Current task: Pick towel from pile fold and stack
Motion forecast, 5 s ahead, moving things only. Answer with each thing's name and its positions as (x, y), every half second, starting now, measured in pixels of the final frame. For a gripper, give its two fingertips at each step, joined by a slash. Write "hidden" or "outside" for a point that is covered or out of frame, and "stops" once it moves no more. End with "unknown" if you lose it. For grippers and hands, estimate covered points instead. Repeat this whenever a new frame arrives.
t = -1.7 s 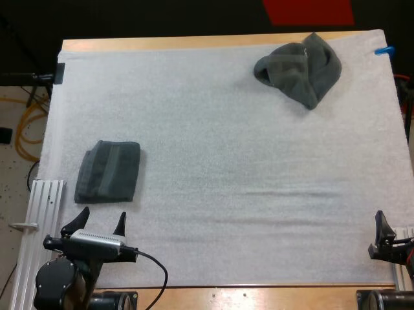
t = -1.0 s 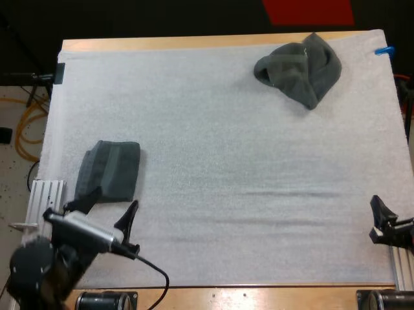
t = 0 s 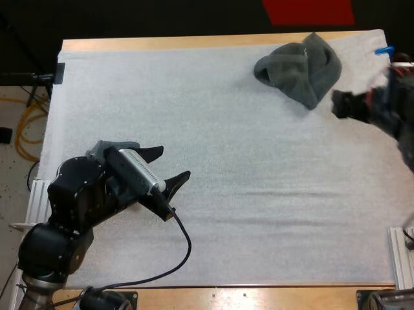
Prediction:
dark gray towel: (299, 70) (299, 70) (299, 70) (316, 57) (331, 63) (308, 115) (248, 169) (228, 181) stops
robot's left gripper: (164, 153)/(188, 173) (164, 153)/(188, 173) (164, 153)/(188, 173) (164, 153)/(188, 173) (167, 160)/(190, 180) (159, 176)/(182, 198) (159, 176)/(182, 198) (159, 176)/(182, 198) (158, 190)/(180, 210) (158, 194)/(180, 214) (158, 195)/(179, 215)
robot's right gripper: (337, 97)/(375, 85) (311, 86)/(343, 80) (307, 98)/(331, 97) (319, 74)/(320, 73) (362, 21)/(364, 20) (316, 110)/(317, 110) (221, 169)/(225, 166) (221, 178)/(241, 156) (275, 149)/(301, 137) (271, 165)/(294, 158) (270, 164)/(283, 162)

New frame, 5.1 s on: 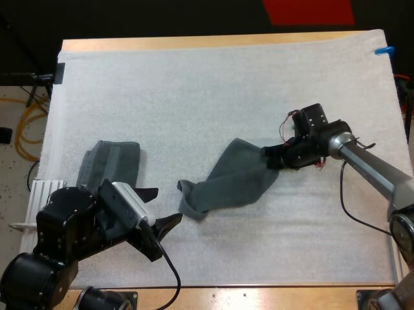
dark gray towel: (232, 180) (294, 140) (332, 119) (275, 169) (254, 183) (251, 185) (251, 185) (251, 185) (251, 185) (250, 185) (257, 187)
robot's left gripper: (158, 195)/(179, 215) (158, 195)/(179, 215) (158, 195)/(179, 215) (158, 195)/(179, 215) (158, 195)/(179, 216) (158, 195)/(179, 216) (164, 188)/(185, 208) (166, 187)/(187, 206) (166, 187)/(187, 206) (166, 187)/(187, 206) (200, 163)/(220, 185)
robot's right gripper: (272, 163)/(279, 162) (294, 124)/(294, 124) (358, 66)/(358, 66) (235, 151)/(235, 151) (193, 196)/(208, 171) (227, 170)/(249, 143) (311, 139)/(339, 129) (314, 152)/(331, 146) (307, 154)/(323, 149) (307, 151)/(309, 151) (330, 175)/(332, 174)

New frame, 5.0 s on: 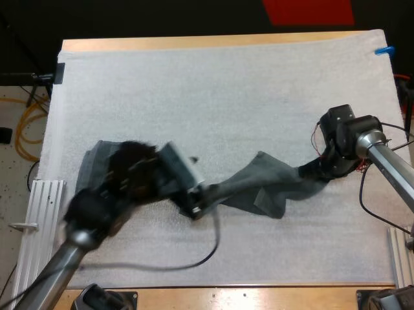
dark gray towel: (257, 187) (257, 187) (257, 187) (257, 189) (257, 190) (257, 190) (255, 172) (258, 148) (259, 187) (252, 203) (244, 181)
robot's left gripper: (200, 163)/(220, 185) (246, 127)/(266, 145) (262, 133)/(280, 149) (262, 145)/(280, 161) (267, 152)/(283, 165) (274, 158)/(275, 159) (264, 113)/(264, 114) (222, 89)/(223, 89) (210, 156)/(211, 156) (209, 151)/(209, 151) (202, 119)/(202, 119)
robot's right gripper: (330, 175)/(332, 174) (331, 177)/(333, 176) (331, 176)/(332, 175) (331, 175)/(332, 175) (331, 176)/(332, 175) (331, 176)/(332, 175) (334, 154)/(336, 153) (338, 113)/(340, 112) (323, 159)/(325, 157) (304, 149)/(306, 148) (295, 124)/(296, 123)

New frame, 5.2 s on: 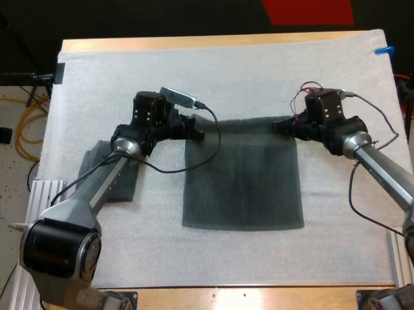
robot's left gripper: (199, 114)/(199, 115) (190, 98)/(203, 101) (169, 97)/(187, 103) (135, 156)/(166, 167) (136, 206)/(165, 213) (142, 202)/(170, 210) (143, 202)/(170, 210) (160, 206)/(184, 206) (176, 208)/(198, 205) (192, 212)/(209, 206) (193, 212)/(208, 207)
robot's right gripper: (295, 122)/(297, 121) (285, 109)/(308, 104) (299, 99)/(333, 88) (312, 161)/(347, 150) (308, 220)/(337, 220) (288, 216)/(309, 222) (288, 213)/(299, 218) (294, 215)/(294, 215) stops

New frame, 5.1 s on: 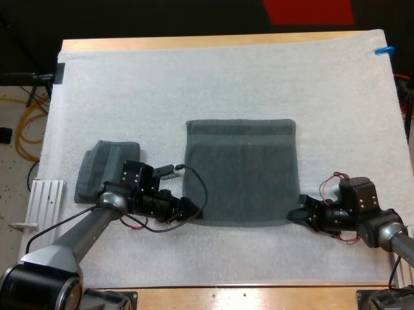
dark gray towel: (241, 174) (241, 174) (239, 176) (239, 164) (241, 158) stops
robot's left gripper: (193, 213)/(206, 208) (196, 213)/(196, 212) (197, 225)/(197, 225) (196, 169)/(196, 169) (200, 154)/(201, 154) (201, 149)/(203, 148) (196, 135)/(208, 134) (170, 107)/(191, 113) (145, 142)/(169, 152) (154, 149)/(176, 159) (156, 160)/(177, 168)
robot's right gripper: (294, 215)/(294, 215) (293, 216)/(293, 216) (285, 220)/(285, 220) (299, 170)/(299, 170) (293, 140)/(293, 140) (291, 139)/(295, 142) (284, 117)/(299, 122) (302, 108)/(328, 102) (325, 145)/(356, 140) (307, 150)/(333, 147) (289, 145)/(308, 147)

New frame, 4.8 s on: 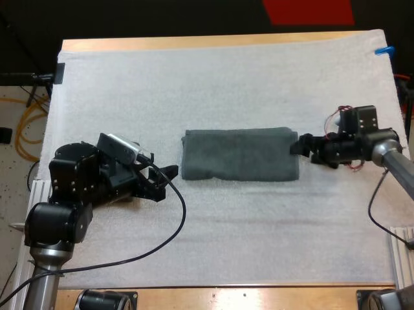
dark gray towel: (241, 155) (241, 155) (240, 155) (270, 148) (279, 146) (268, 147) (265, 147) stops
robot's left gripper: (156, 158)/(177, 166) (156, 161)/(177, 168) (156, 161)/(177, 168) (161, 163)/(181, 171) (161, 163)/(181, 171) (161, 163)/(181, 171) (161, 163)/(181, 171) (161, 163)/(181, 171) (161, 163)/(181, 171) (160, 162)/(180, 170) (188, 154)/(214, 157)
robot's right gripper: (295, 151)/(316, 153) (280, 144)/(297, 148) (278, 154)/(285, 155) (322, 136)/(322, 136) (305, 131)/(305, 131) (267, 141)/(269, 141) (240, 137)/(258, 135) (238, 134)/(261, 131) (229, 174)/(250, 170) (227, 168)/(249, 159) (267, 152)/(297, 132)

